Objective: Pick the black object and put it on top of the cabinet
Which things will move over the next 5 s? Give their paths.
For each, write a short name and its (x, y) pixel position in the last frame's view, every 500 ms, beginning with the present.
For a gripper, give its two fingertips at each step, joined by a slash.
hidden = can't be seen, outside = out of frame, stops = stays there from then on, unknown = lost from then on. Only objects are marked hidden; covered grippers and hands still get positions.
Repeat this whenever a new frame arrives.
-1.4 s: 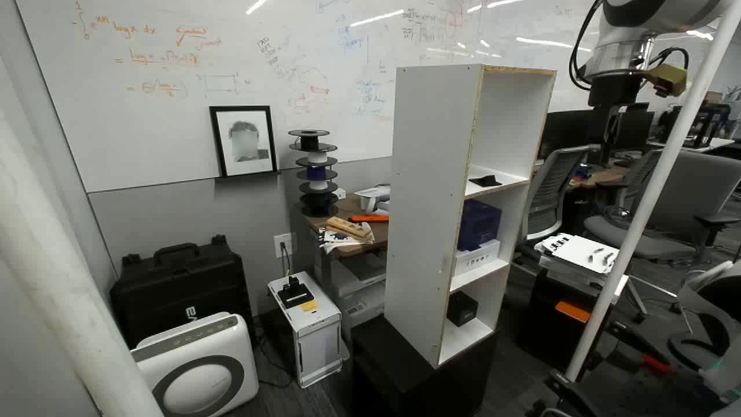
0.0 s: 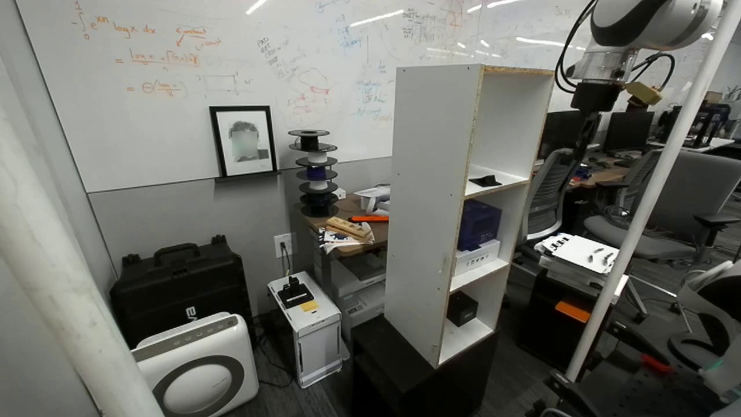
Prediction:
black plastic bracket: (485, 181) (485, 181) (485, 181) (485, 181) (493, 181) (530, 161) (581, 100) (572, 42) (527, 46) (522, 55) (516, 64)
gripper: (576, 160)/(565, 166) (533, 163)/(516, 169) (506, 176)/(487, 180) (493, 177)/(485, 178) (499, 178)/(492, 179) (539, 161)/(533, 162) (591, 98)/(585, 96) (584, 39)/(577, 35) (537, 46)/(530, 42) (540, 51)/(522, 41) (617, 49)/(602, 30)

